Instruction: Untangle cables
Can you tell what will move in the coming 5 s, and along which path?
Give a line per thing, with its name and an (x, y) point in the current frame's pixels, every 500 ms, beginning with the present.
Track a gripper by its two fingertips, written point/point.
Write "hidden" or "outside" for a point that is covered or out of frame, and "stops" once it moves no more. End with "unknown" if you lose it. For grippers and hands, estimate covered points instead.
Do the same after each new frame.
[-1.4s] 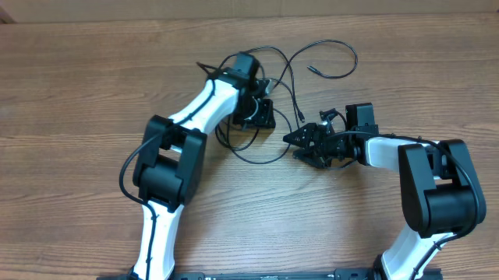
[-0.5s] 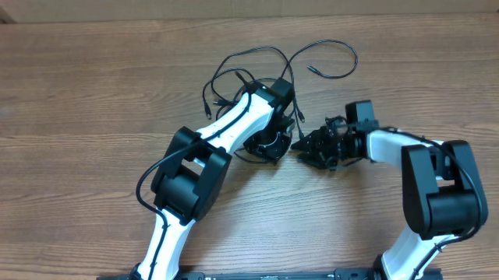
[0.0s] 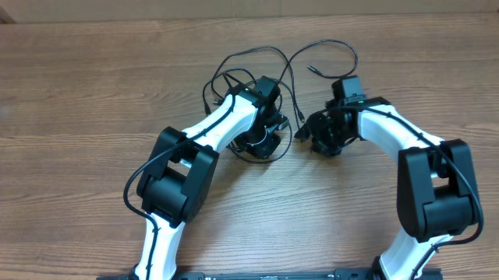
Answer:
robot's left gripper: (263, 157)/(263, 157) (254, 164)/(256, 165) (231, 162)/(237, 163) (234, 158)/(242, 155) (243, 166)/(243, 166) (259, 169)/(259, 169) (225, 137)/(225, 137) (182, 131)/(192, 127) (170, 116)/(180, 112) (168, 115)/(180, 111) (159, 118)/(183, 109)
robot's right gripper: (296, 137)/(311, 148) (286, 135)/(301, 145) (284, 143)/(297, 150) (290, 146)/(291, 147) (282, 158)/(282, 158) (277, 147)/(283, 150) (278, 92)/(292, 93) (270, 112)/(284, 103) (270, 109)/(283, 99) (278, 109)/(278, 109) (278, 77)/(279, 77)

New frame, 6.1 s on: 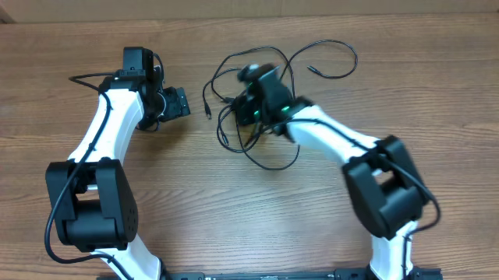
black USB cable: (264, 124) (264, 127) (264, 129) (264, 131) (264, 131) (264, 131) (264, 131) (264, 131) (264, 133) (255, 107) (239, 78)
long black cable with silver plugs: (281, 95) (277, 99) (274, 103) (271, 106) (271, 106) (271, 106) (271, 106) (271, 106) (271, 106) (271, 96) (265, 100)
robot's left gripper: (158, 118)/(186, 108) (158, 118)/(187, 108) (159, 119)/(189, 107) (162, 119)/(192, 107) (191, 117)/(213, 112) (224, 137)/(238, 135) (219, 141)/(230, 136) (220, 142)/(228, 138) (224, 139)/(225, 139) (224, 99)/(224, 99) outside
robot's right gripper: (233, 110)/(242, 108) (238, 117)/(239, 116) (232, 95)/(232, 95) (237, 87)/(237, 87) (278, 95)/(279, 95) (349, 91)/(377, 113) (354, 90)/(382, 113) stops

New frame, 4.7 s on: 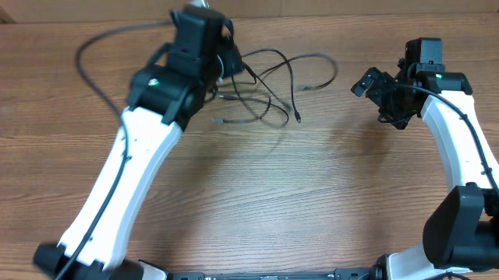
black USB cable: (248, 89) (233, 70) (218, 51) (136, 58) (101, 97) (81, 113) (79, 143) (85, 137) (88, 131) stops
long black cable with silver plugs: (271, 89) (262, 108) (253, 128) stops
black USB cable: (248, 81) (247, 86) (246, 91) stops
robot's left gripper: (224, 49)/(224, 49) outside outside outside outside outside outside (50, 97)/(56, 93) (62, 103)/(68, 97) (137, 85)/(138, 84) (201, 99)/(228, 93)

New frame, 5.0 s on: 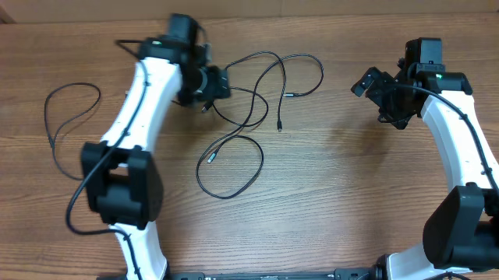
long black cable with silver plugs: (253, 128) (253, 128) (253, 128) (253, 128) (253, 128) (253, 128) (253, 128) (253, 129) (252, 129) (254, 108) (249, 58)
robot's left gripper: (201, 99)/(228, 93) (235, 124)/(242, 123) (231, 105)/(241, 104) (248, 106)/(254, 106) (242, 105)/(255, 105) (245, 102)/(257, 103) (247, 99)/(258, 99) (249, 98)/(256, 98) (248, 104)/(248, 104) (250, 57)/(250, 57) outside

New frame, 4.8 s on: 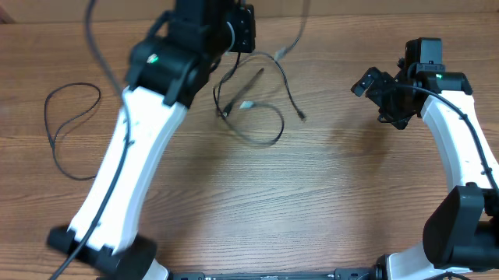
long black cable with silver plugs: (259, 74) (234, 35) (141, 104) (90, 140) (105, 148) (104, 145) stops
black USB cable: (256, 93) (254, 95) (254, 95) (254, 95) (254, 95) (254, 95) (254, 95) (254, 95) (254, 95) (256, 99) (261, 110)
robot's left gripper: (240, 13)/(240, 13) outside outside outside (8, 61)/(14, 56) (64, 80)/(92, 64) (169, 99)/(169, 98) (206, 102)/(238, 97) (209, 105)/(240, 103) (217, 116)/(230, 114) (219, 126)/(234, 123)

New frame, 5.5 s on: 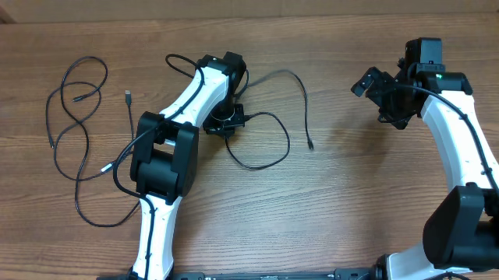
black USB cable: (267, 121) (238, 86) (210, 50) (197, 47) (163, 57) (108, 75) (109, 113) stops
robot's left gripper: (227, 137)/(227, 137) (229, 65)/(229, 65) (177, 2)/(177, 2) (173, 4)/(173, 4) (121, 1)/(121, 0) (56, 38)/(56, 38) (18, 87)/(35, 64) (64, 94)/(99, 64) (157, 120)/(191, 107) (181, 119)/(210, 115) (166, 133)/(200, 124)

